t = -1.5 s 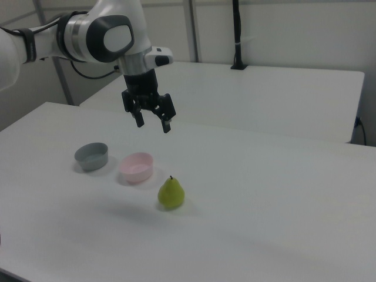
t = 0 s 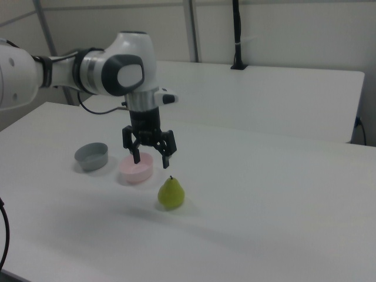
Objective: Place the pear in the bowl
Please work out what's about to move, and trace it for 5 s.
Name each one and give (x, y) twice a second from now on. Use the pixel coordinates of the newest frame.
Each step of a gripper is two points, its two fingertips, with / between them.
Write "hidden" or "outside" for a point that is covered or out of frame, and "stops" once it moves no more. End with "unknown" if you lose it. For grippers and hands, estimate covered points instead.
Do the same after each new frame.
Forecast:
green pear: (171, 194) (171, 194) (170, 195) (165, 180) (159, 162) (152, 143) (141, 145) (136, 149) (137, 156) (138, 162) (139, 165)
gripper: (166, 168)/(139, 164) (177, 188)/(151, 184) (181, 198)/(156, 196) (181, 198)/(160, 196) (183, 165)/(161, 163) (166, 148)/(145, 147) (145, 144)/(126, 142) (146, 158)/(129, 156) (148, 167)/(131, 165) (148, 159)/(127, 157) (148, 138)/(126, 135)

